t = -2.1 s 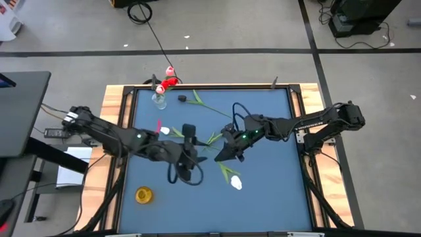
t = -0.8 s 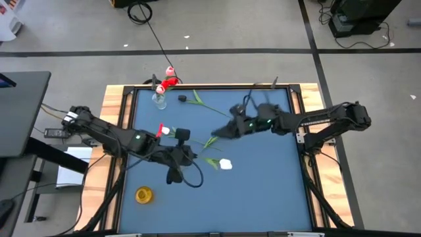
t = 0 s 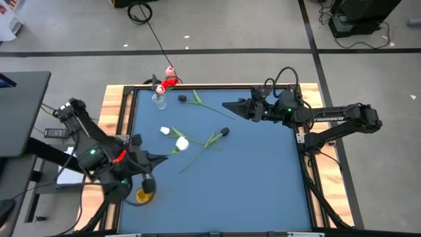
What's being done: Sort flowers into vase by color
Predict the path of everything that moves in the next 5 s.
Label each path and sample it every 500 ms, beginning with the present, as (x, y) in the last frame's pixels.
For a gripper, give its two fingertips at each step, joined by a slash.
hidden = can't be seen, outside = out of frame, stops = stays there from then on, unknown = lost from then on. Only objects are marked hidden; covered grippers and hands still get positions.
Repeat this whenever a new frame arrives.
white tulip: (173, 151) (158, 160) (151, 159) (155, 151) (154, 152) (152, 153) (138, 167) (128, 184) (136, 189) (141, 186) (146, 184)
robot's left gripper: (168, 157)/(168, 157) (155, 165)/(155, 165) (155, 168)/(155, 168) (169, 160)/(169, 160) (200, 161)/(200, 161) (179, 157)/(179, 157) (148, 175)/(148, 175) (133, 191)/(133, 191) (135, 192)/(135, 193) (141, 184)/(138, 188) (139, 177)/(133, 186)
robot's right gripper: (224, 105)/(222, 104) (224, 110)/(222, 109) (224, 113)/(222, 111) (224, 109)/(222, 107) (225, 110)/(222, 108) (225, 114)/(222, 112) (222, 122)/(221, 121) (228, 129)/(228, 127) (230, 130)/(230, 129) (228, 134)/(228, 133) (227, 135)/(229, 135)

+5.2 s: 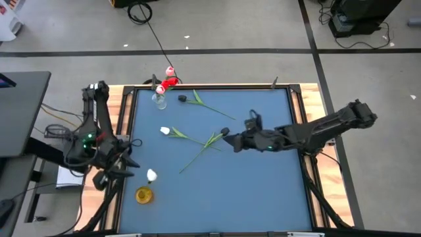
white tulip: (187, 138) (187, 138) (187, 138) (188, 138) (190, 137) (184, 125) (171, 118) (162, 123) (161, 123) (162, 130) (162, 131)
black tulip: (206, 147) (206, 147) (206, 147) (206, 147) (207, 146) (209, 136) (211, 139) (213, 151) (211, 164) stops
robot's left gripper: (139, 168)/(133, 175) (143, 142)/(142, 149) (145, 129)/(146, 135) (145, 126)/(147, 131) (148, 129)/(149, 135) (149, 132)/(149, 138) (150, 136)/(149, 143) (149, 138)/(148, 146) (146, 138)/(146, 148) (159, 133)/(158, 142) (168, 134)/(166, 146)
robot's right gripper: (224, 137)/(228, 136) (203, 144)/(206, 140) (191, 141)/(193, 135) (193, 143)/(195, 138) (196, 142)/(196, 142) (191, 129)/(191, 129) (179, 125)/(179, 125) (171, 133)/(171, 133) (169, 134)/(169, 134) (170, 139)/(170, 139) (171, 140)/(170, 140)

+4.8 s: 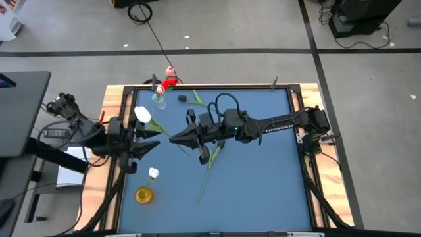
white tulip: (162, 130) (163, 132) (161, 126) (158, 124) (153, 133) (148, 154) (142, 175) (140, 187) (143, 187) (146, 186) (147, 186)
robot's left gripper: (161, 132)/(160, 141) (170, 124)/(169, 140) (175, 121)/(174, 134) (169, 124)/(168, 127) (149, 133)/(149, 133) (139, 174)/(138, 174) (141, 186)/(141, 186) (144, 185)/(140, 190) (142, 176)/(135, 185) (136, 167)/(133, 174) (139, 163)/(137, 169)
robot's right gripper: (170, 139)/(170, 139) (171, 141)/(171, 140) (171, 140)/(170, 139) (169, 137)/(169, 137) (175, 134)/(177, 131) (183, 142)/(185, 140) (186, 153)/(188, 151) (191, 155)/(194, 153) (202, 160)/(208, 160) (210, 163)/(216, 163) (209, 160)/(213, 160)

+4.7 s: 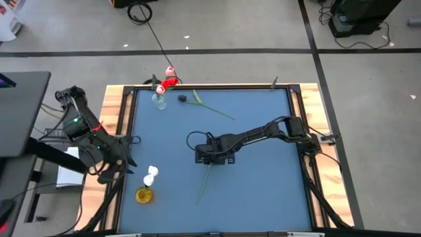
black tulip: (210, 166) (206, 165) (190, 157) (167, 147) (160, 142) (154, 138) (153, 135) (153, 126) (153, 124) (156, 109) (156, 110)
robot's left gripper: (137, 167)/(134, 173) (141, 160)/(139, 167) (144, 156)/(143, 162) (146, 145)/(146, 150) (148, 140)/(148, 145) (153, 128)/(153, 137) (160, 123)/(162, 133) (167, 114)/(168, 123) (167, 116)/(167, 124) (156, 111)/(156, 121) (153, 112)/(152, 123)
robot's right gripper: (208, 163)/(214, 163) (210, 159)/(211, 159) (181, 158)/(181, 158) (167, 153)/(167, 153) (158, 147)/(158, 147) (151, 141)/(151, 141) (150, 140)/(150, 140) (150, 132)/(150, 132) (150, 125)/(150, 125) (152, 109)/(152, 108) (154, 103)/(154, 102)

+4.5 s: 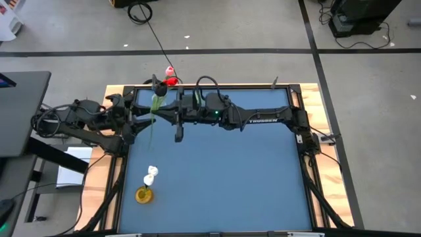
black tulip: (156, 109) (156, 110) (156, 110) (156, 110) (156, 113) (155, 117) (150, 120) (144, 139) (134, 155) (131, 162) (133, 168)
robot's left gripper: (156, 111)/(156, 121) (153, 112)/(152, 123) (165, 115)/(166, 126) (166, 114)/(167, 123) (164, 120)/(164, 125) (158, 123)/(158, 125) (154, 123)/(154, 123) (146, 142)/(146, 142) (141, 163)/(141, 163) (131, 180)/(131, 180) (137, 184)/(136, 185)
robot's right gripper: (152, 109)/(152, 108) (154, 103)/(154, 102) (153, 110)/(153, 109) (153, 113)/(153, 113) (153, 115)/(153, 114) (152, 117)/(152, 116) (158, 118)/(160, 114) (170, 115)/(175, 111) (179, 118)/(185, 114) (186, 134)/(192, 130) (186, 138)/(192, 133)

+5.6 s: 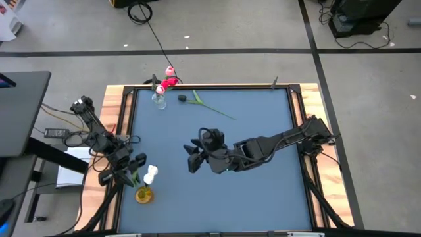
robot's left gripper: (139, 183)/(132, 187) (133, 184)/(125, 188) (128, 162)/(123, 167) (135, 137)/(133, 142) (141, 131)/(142, 136) (147, 131)/(149, 135) (164, 137)/(167, 141) (174, 133)/(178, 137) (174, 126)/(178, 130) (170, 120)/(173, 123) (162, 125)/(165, 128)
robot's right gripper: (185, 145)/(192, 139) (184, 145)/(191, 141) (186, 145)/(193, 141) (193, 135)/(199, 130) (203, 125)/(208, 121) (211, 119)/(216, 115) (214, 125)/(218, 120) (217, 122)/(220, 117) (221, 114)/(225, 109) (221, 114)/(221, 113) (212, 116)/(212, 116)

